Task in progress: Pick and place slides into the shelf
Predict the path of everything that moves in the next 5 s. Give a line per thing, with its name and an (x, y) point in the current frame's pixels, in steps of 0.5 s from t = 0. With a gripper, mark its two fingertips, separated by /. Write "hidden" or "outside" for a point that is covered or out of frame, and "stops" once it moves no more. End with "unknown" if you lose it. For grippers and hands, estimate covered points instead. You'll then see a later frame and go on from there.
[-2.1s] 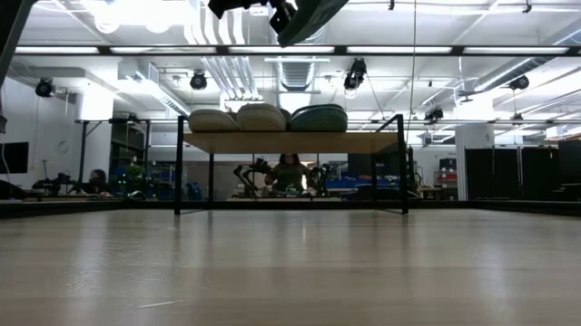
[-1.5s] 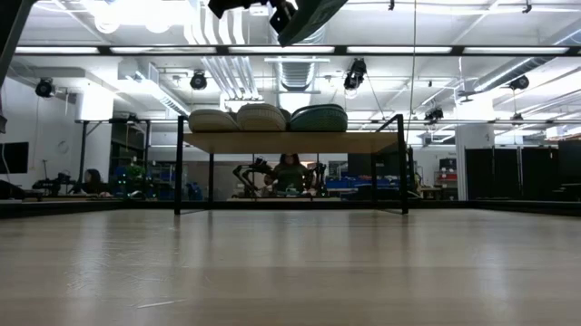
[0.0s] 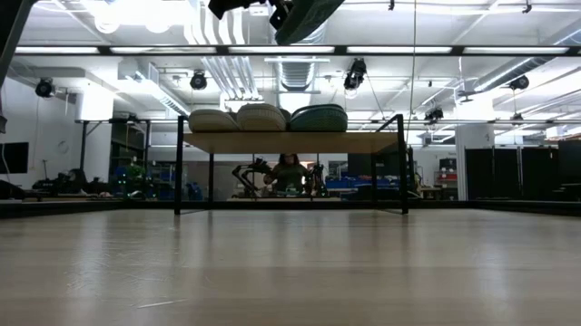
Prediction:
dark green slide sandal: (311, 10) (314, 13) (334, 14) (351, 18) (366, 33) (373, 45) (384, 69) (384, 83) (378, 93) (373, 98) (368, 102)
robot's right gripper: outside outside outside outside outside (386, 20)/(387, 20) (393, 44)/(393, 43) (385, 57)/(385, 57) (377, 69)/(377, 69) (375, 81)/(375, 81) (364, 83)/(364, 83)

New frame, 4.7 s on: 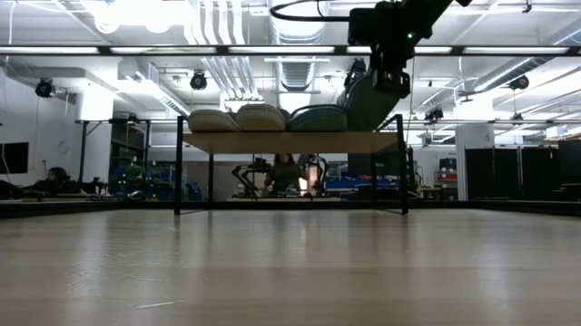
dark green slide sandal: (372, 100) (365, 103) (363, 93) (358, 84) (362, 91) (365, 96) (365, 97) (367, 97) (368, 100) (367, 104) (373, 108)
robot's right gripper: (367, 80)/(367, 80) (362, 86)/(362, 86) (367, 77)/(367, 77) (370, 55)/(370, 55) (376, 77)/(376, 77) (378, 90)/(378, 90) (379, 91)/(379, 91) (381, 87)/(381, 87) (379, 88)/(379, 88) (374, 108)/(374, 108) (383, 96)/(383, 96)

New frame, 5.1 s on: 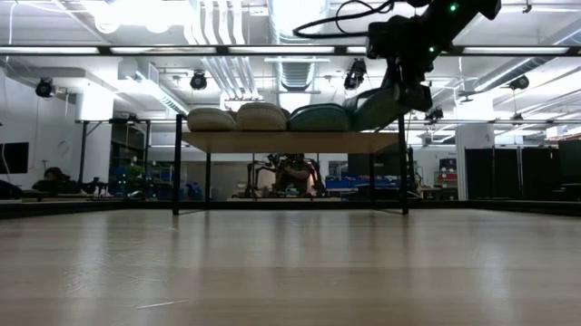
robot's left gripper: outside outside outside outside outside outside outside outside outside (130, 3)/(130, 3) (138, 61)/(138, 61)
robot's right gripper: (381, 96)/(381, 96) (372, 92)/(372, 92) (369, 100)/(369, 100) (363, 92)/(365, 90) (362, 83)/(367, 79) (358, 80)/(363, 77) (335, 13)/(339, 18) outside outside outside outside

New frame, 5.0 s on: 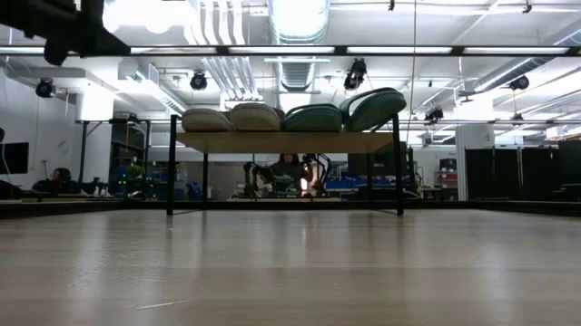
robot's left gripper: (138, 61)/(138, 61) (158, 95)/(158, 95) (149, 98)/(149, 97) (155, 104)/(155, 104) (147, 110)/(147, 110) (148, 104)/(148, 104) (148, 105)/(148, 105) (148, 106)/(148, 106) (148, 110)/(148, 110) stops
robot's right gripper: outside outside outside outside outside outside (427, 8)/(427, 8) (476, 25)/(476, 25) (474, 63)/(474, 63) (469, 77)/(469, 77) (466, 86)/(466, 86)

